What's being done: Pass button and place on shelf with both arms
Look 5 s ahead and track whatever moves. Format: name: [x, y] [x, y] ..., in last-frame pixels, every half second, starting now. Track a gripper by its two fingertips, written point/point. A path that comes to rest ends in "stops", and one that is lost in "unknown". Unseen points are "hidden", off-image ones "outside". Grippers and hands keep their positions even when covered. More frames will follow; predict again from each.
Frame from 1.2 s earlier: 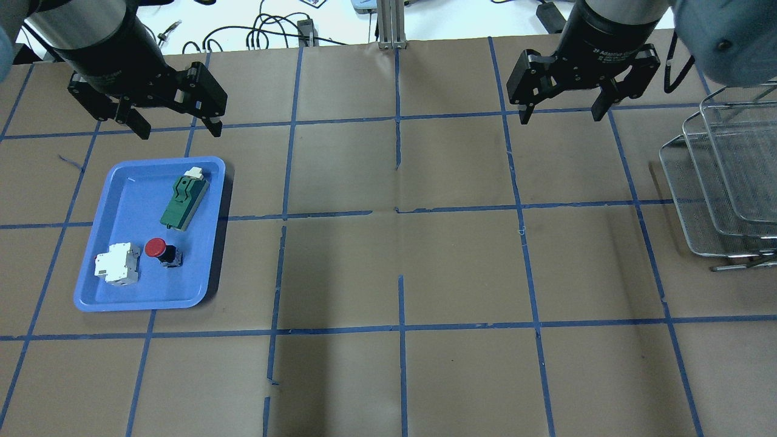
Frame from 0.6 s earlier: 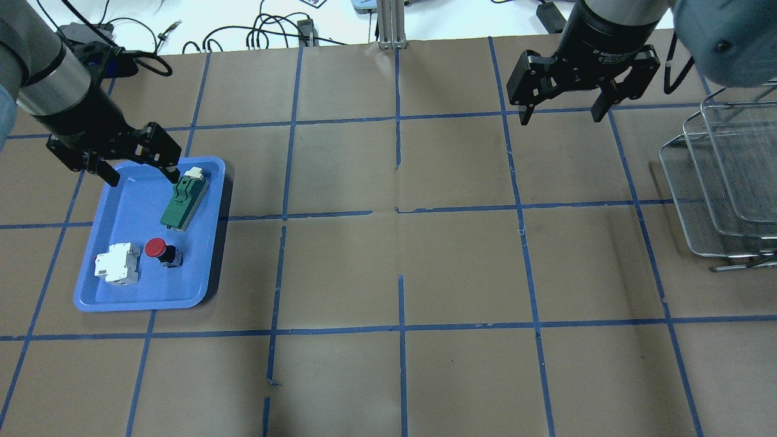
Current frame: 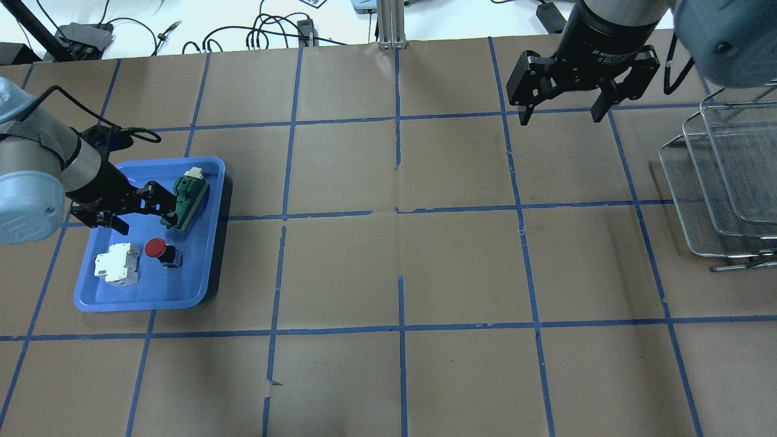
red push button: [163, 252] [163, 252] [163, 252] [163, 251] [172, 224] [262, 177] [373, 135] [441, 115] [470, 124] [479, 130] [480, 131]
robot's left gripper: [130, 229]/[175, 220] [139, 247]/[181, 238] [146, 254]/[183, 246] [153, 247]/[171, 244] [159, 224]/[177, 219] [254, 174]/[270, 163] [367, 133]/[373, 112] [430, 120]/[428, 96] [461, 130]/[459, 107] [469, 136]/[468, 114] [469, 137]/[468, 114]
robot's right gripper: [524, 120]/[590, 118] [524, 119]/[590, 117] [524, 120]/[591, 117] [524, 120]/[591, 117] [530, 119]/[596, 115] [567, 101]/[634, 99] [658, 91]/[721, 101] [658, 93]/[694, 131] [622, 71]/[636, 130] [551, 82]/[567, 141] [515, 106]/[535, 163]

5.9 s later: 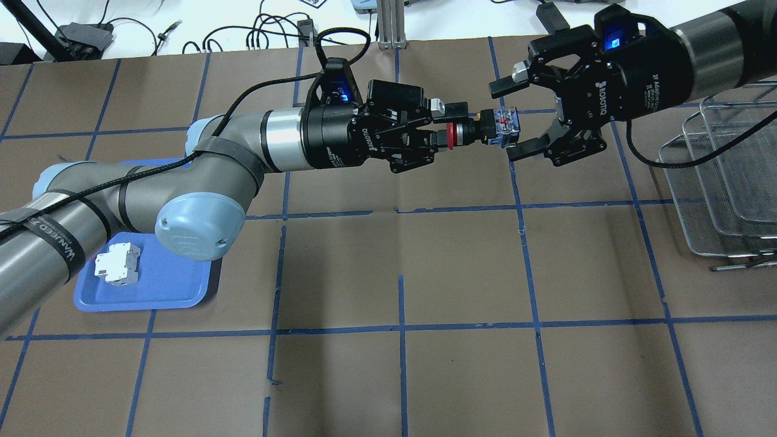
red push button: [483, 129] [483, 129] [481, 131] [478, 133] [518, 147] [652, 144] [766, 129] [775, 144] [773, 152] [769, 151] [765, 149]
robot's left gripper: [472, 134]/[471, 112] [473, 134]/[471, 111] [473, 131]/[471, 107] [463, 134]/[462, 79] [390, 122]/[398, 70] [277, 138]/[309, 108] [165, 135]/[220, 122] [165, 138]/[229, 130] [170, 142]/[235, 139] [162, 140]/[225, 133] [159, 138]/[223, 131]
robot's right gripper: [487, 95]/[504, 153] [483, 116]/[492, 142] [484, 116]/[491, 140] [485, 115]/[492, 136] [515, 128]/[525, 143] [657, 125]/[677, 123] outside outside outside outside outside

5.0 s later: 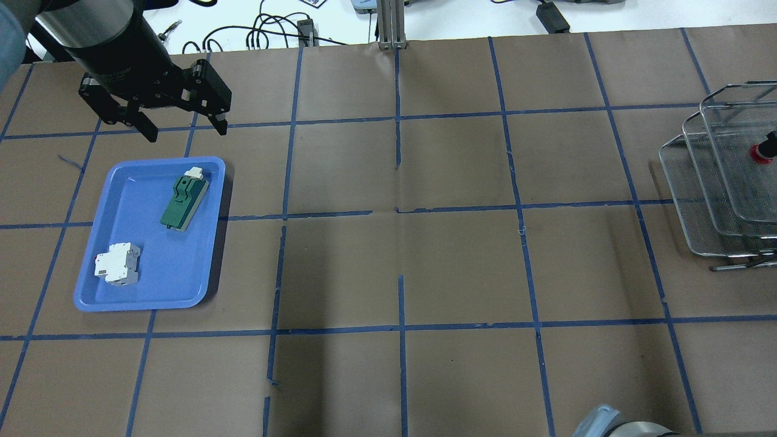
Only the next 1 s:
robot's right gripper: outside [744, 96]/outside [625, 66]/[686, 53]

